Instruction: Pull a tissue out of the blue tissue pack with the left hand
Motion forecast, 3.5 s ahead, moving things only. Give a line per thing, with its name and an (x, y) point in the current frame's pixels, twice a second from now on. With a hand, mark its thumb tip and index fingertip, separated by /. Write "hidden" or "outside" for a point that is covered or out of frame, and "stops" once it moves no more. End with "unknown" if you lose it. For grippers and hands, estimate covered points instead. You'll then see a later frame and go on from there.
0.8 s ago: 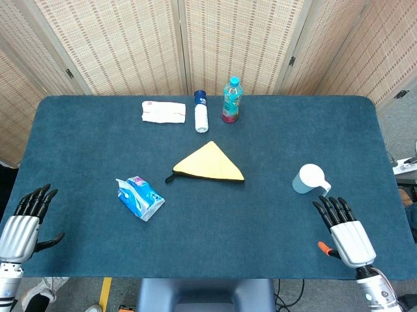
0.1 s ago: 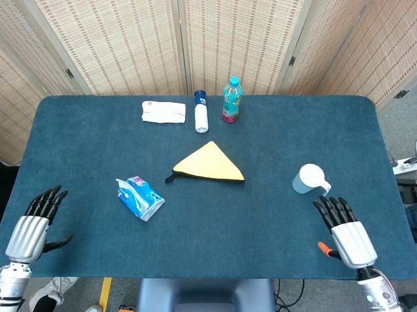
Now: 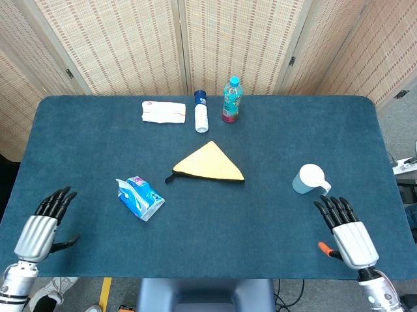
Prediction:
white tissue: (128, 188) (128, 188) (128, 188) (128, 188) (128, 188) hidden (137, 198) (133, 190)
left robot hand: (79, 236)/(76, 193) (117, 226)/(125, 189) (135, 222)/(150, 189) (137, 216)/(153, 184) (138, 209)/(155, 178) (132, 201)/(145, 177) (132, 198)/(137, 188) (123, 185)/(126, 178)

